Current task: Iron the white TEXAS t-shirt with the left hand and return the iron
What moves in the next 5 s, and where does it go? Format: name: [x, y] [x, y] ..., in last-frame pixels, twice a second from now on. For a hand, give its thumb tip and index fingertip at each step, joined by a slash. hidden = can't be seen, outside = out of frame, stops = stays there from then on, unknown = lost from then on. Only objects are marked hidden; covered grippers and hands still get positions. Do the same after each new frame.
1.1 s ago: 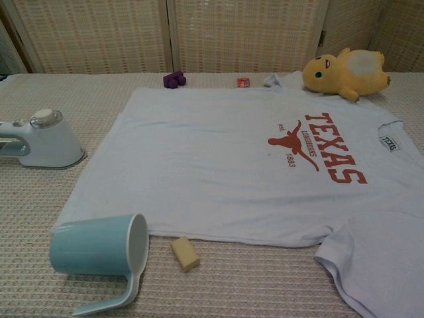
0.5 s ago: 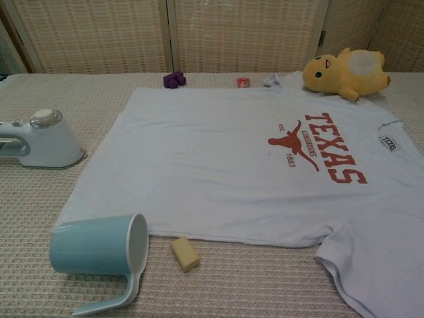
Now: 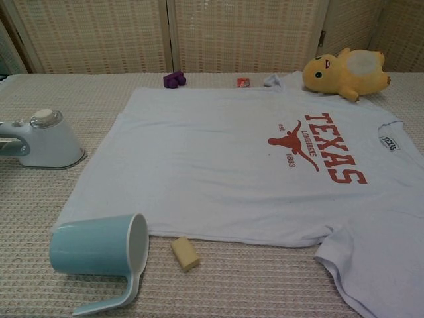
white handheld iron: [42, 141] [42, 141] [42, 141] [42, 141] [46, 141] [47, 123] [70, 103] [120, 110] [177, 133] [158, 138] [95, 117]
left robot hand: outside [19, 142]/[30, 88] [26, 146]/[34, 110] [21, 144]/[27, 119] [27, 145]/[24, 123] [30, 132]/[20, 108] [53, 114]/[44, 85] [102, 117]/[98, 88] [158, 132]/[159, 105] [142, 136]/[143, 112] [81, 118]/[77, 95]
right robot hand: outside outside outside outside outside outside [423, 204]/[381, 178] [421, 208]/[373, 186] [415, 215]/[360, 199] [422, 212]/[366, 197] [421, 208]/[366, 193]

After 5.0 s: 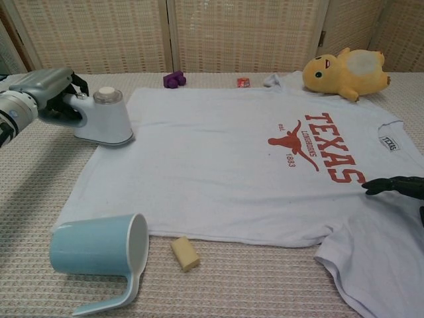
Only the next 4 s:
white handheld iron: [95, 117] [138, 115] [175, 149] [141, 147] [113, 136] [142, 143] [134, 167] [67, 146] [42, 138]
left robot hand: [81, 118]/[77, 95] [122, 117]/[119, 91] [157, 147]/[160, 121] [124, 147]/[126, 122] [96, 138]/[96, 112] [122, 143]/[126, 114] [115, 165]/[121, 137] [49, 151]/[48, 124] [24, 145]/[21, 118]
right robot hand: [421, 208]/[366, 193] [423, 208]/[370, 192] [423, 211]/[373, 195] [423, 212]/[371, 196] [423, 210]/[372, 194] [423, 209]/[375, 193] [423, 210]/[373, 193] [421, 205]/[367, 190] [423, 193]/[371, 177]

